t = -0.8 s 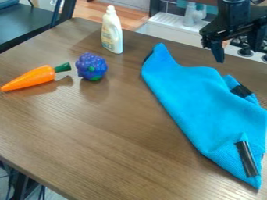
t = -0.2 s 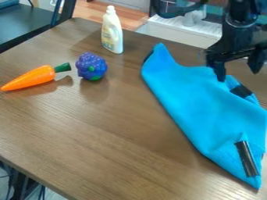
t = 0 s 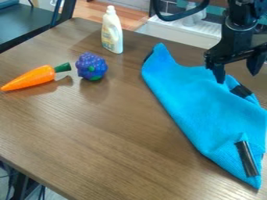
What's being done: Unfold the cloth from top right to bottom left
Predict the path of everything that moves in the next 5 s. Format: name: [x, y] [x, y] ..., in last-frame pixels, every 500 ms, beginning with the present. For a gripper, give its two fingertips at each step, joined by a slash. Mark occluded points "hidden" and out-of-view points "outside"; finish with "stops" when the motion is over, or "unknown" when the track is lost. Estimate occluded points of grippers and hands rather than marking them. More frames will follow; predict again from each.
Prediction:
blue cloth with black tape: [208, 111] [208, 111] [208, 111] [208, 111] [208, 111] [208, 111] [208, 110] [208, 111] [208, 111] [202, 115] [183, 127]
black robot gripper: [221, 83]/[254, 76] [227, 89]/[259, 82] [234, 94]/[265, 88] [234, 95]/[262, 90] [234, 94]/[258, 91] [237, 92]/[254, 89] [240, 90]/[250, 86] [219, 93]/[226, 89] [178, 94]/[186, 90] [135, 89]/[143, 83] [107, 94]/[115, 88]

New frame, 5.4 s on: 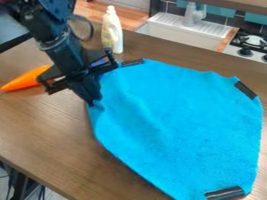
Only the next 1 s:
blue cloth with black tape: [178, 127] [165, 128] [161, 129]
black robot gripper: [91, 106]/[100, 101] [71, 114]/[78, 109] [72, 101]/[98, 96]

